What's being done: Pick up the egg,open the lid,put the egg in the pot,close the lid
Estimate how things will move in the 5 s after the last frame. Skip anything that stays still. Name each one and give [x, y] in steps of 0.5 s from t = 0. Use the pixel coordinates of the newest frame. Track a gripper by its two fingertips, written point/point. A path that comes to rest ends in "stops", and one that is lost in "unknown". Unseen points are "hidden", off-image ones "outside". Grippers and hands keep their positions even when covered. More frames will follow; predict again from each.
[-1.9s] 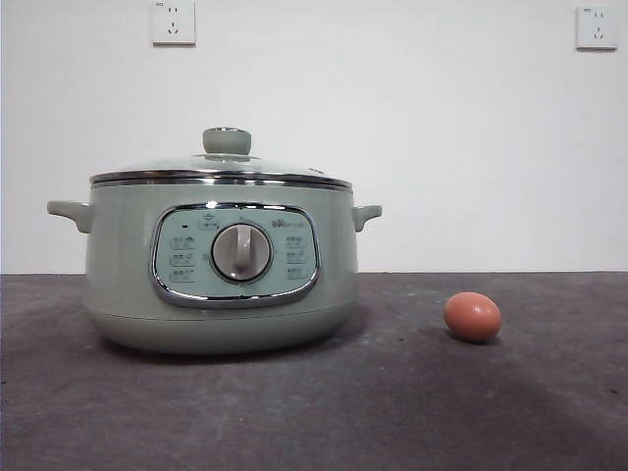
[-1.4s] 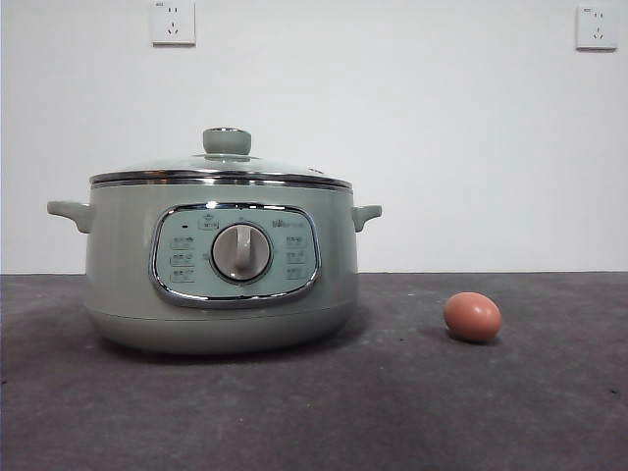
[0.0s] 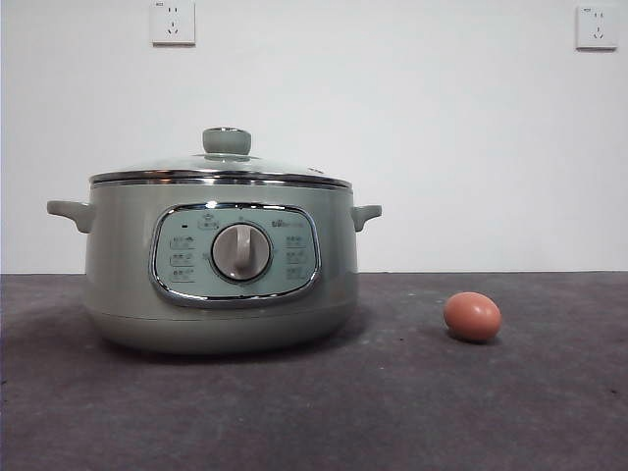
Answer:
brown egg: [473, 317] [473, 317] [473, 317] [473, 317] [473, 317] [473, 317] [473, 317] [473, 317] [473, 313] [454, 223] [329, 96]
glass pot lid with knob: [223, 167] [223, 167] [223, 167] [222, 167] [220, 164] [184, 105] [120, 2] hidden hidden hidden hidden
left gripper: outside [131, 44]/[176, 2] [197, 143]/[257, 121] [201, 157]/[255, 147] [207, 149]/[248, 142] [203, 142]/[245, 135] outside outside outside outside outside
right gripper: outside outside outside outside outside outside [503, 130]/[586, 167] [431, 274]/[509, 287] [435, 323]/[500, 324] [427, 233]/[476, 230] [304, 101]/[348, 109]

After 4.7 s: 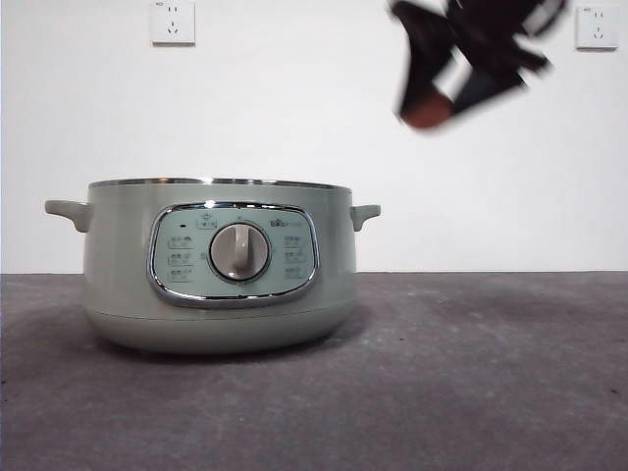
brown egg: [426, 109] [271, 88] hidden hidden hidden hidden hidden hidden hidden hidden hidden
glass pot lid with knob: hidden hidden hidden hidden hidden hidden [163, 57] [203, 121] [219, 160] [222, 166] [223, 167]
left gripper: outside outside outside outside outside outside [145, 19]/[199, 12] [190, 95]/[234, 89] [207, 144]/[249, 139] [209, 154]/[257, 146] [204, 131]/[258, 115]
right gripper: [402, 117]/[448, 117] [245, 94]/[287, 106] [216, 222]/[258, 224] [213, 237]/[262, 239] [220, 184]/[283, 189] [266, 0]/[318, 15] outside outside outside outside outside

